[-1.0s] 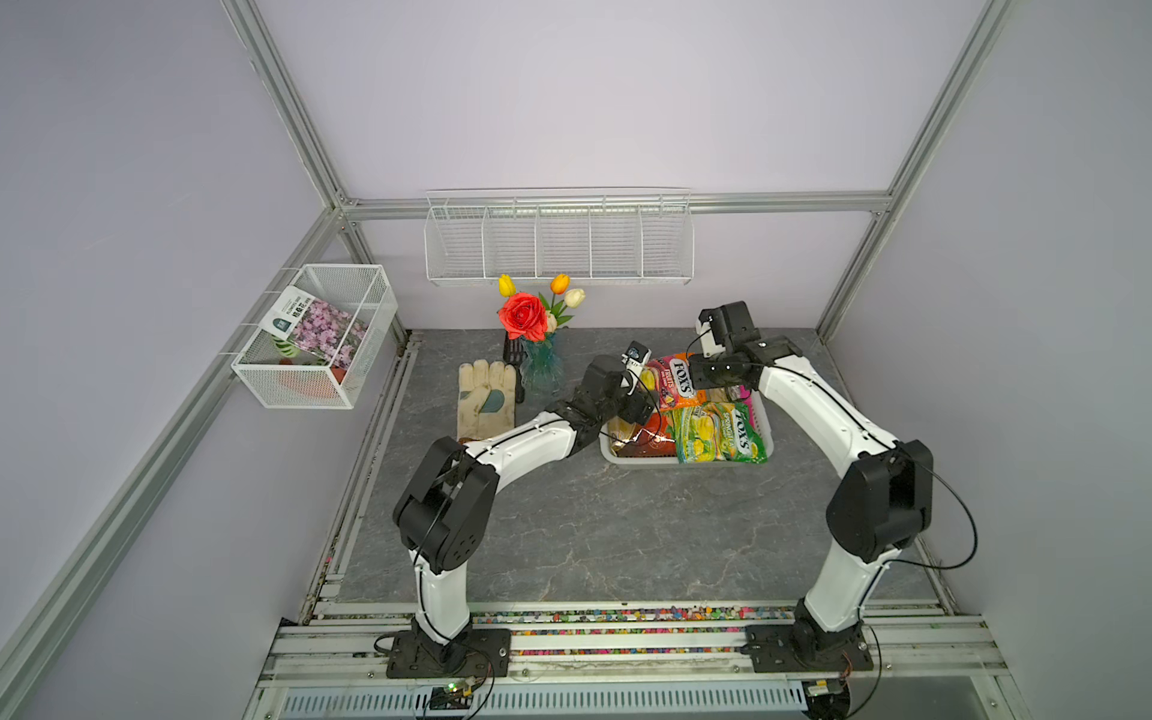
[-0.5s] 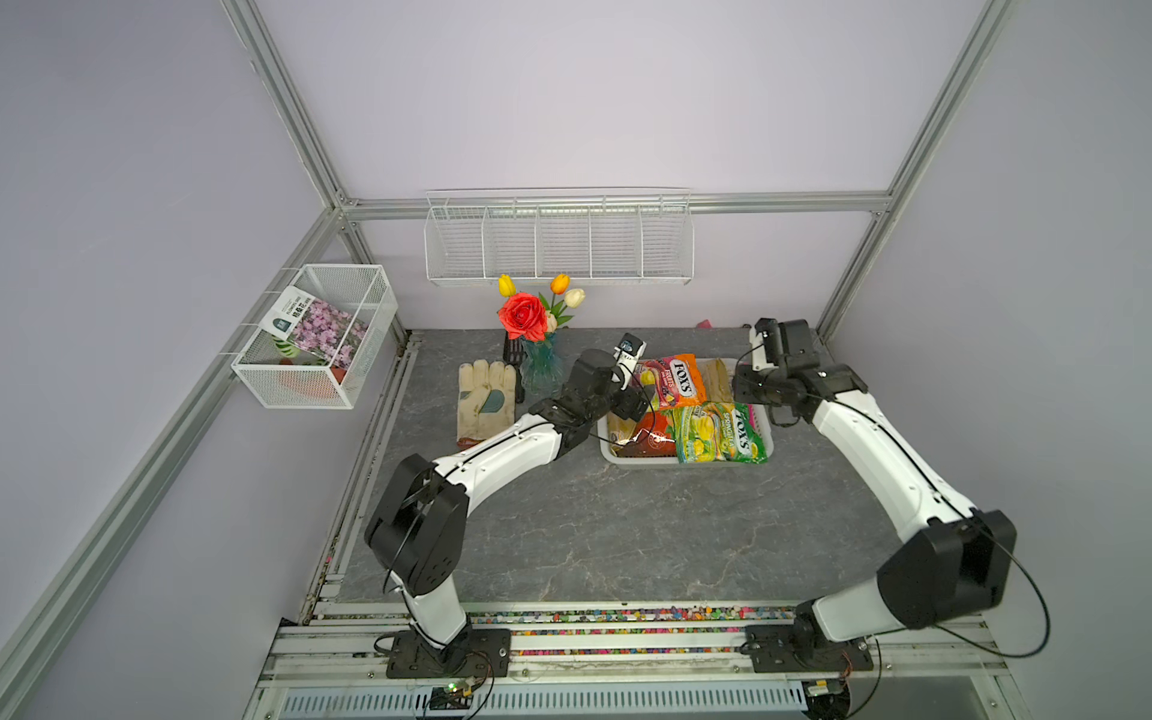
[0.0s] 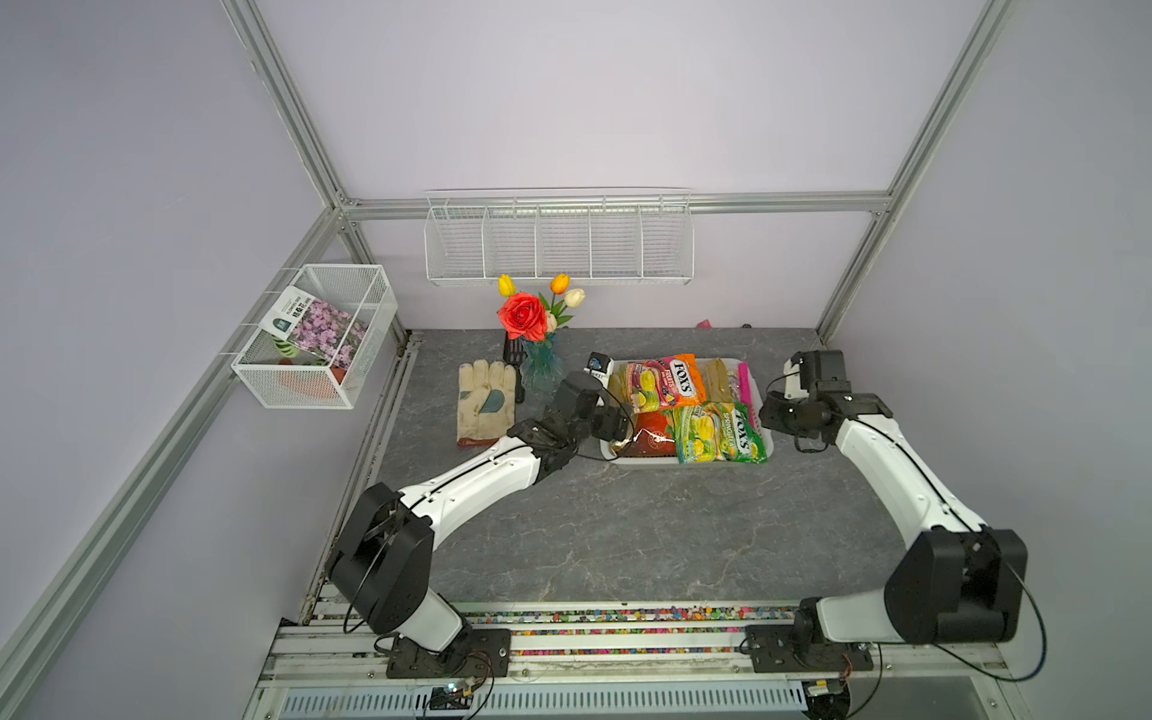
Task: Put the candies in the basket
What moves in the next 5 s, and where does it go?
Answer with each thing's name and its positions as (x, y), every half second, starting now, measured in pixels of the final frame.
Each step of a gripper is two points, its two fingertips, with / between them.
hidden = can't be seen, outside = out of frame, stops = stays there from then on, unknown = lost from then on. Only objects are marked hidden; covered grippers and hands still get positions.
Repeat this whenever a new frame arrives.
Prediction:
white basket of candy bags: (686, 412) (686, 412) (684, 412) (671, 419) (656, 434) (645, 453) (634, 471) stops
robot's left gripper: (588, 395)/(628, 407) (580, 417)/(614, 421) (575, 426)/(608, 428) (559, 447)/(593, 446) (529, 476)/(568, 475) (464, 457)/(512, 440) (436, 454)/(478, 428) (421, 436)/(467, 416) (436, 416)/(483, 409) (433, 415)/(482, 410) (434, 435)/(479, 429)
robot's right gripper: (760, 413)/(777, 418) (753, 409)/(766, 412) (754, 413)/(763, 414) (743, 420)/(751, 421) (734, 439)/(742, 439) (723, 456)/(731, 456) (706, 470)/(719, 467) (739, 412)/(785, 413) (756, 445)/(800, 450) (744, 430)/(788, 432) (742, 429)/(785, 429)

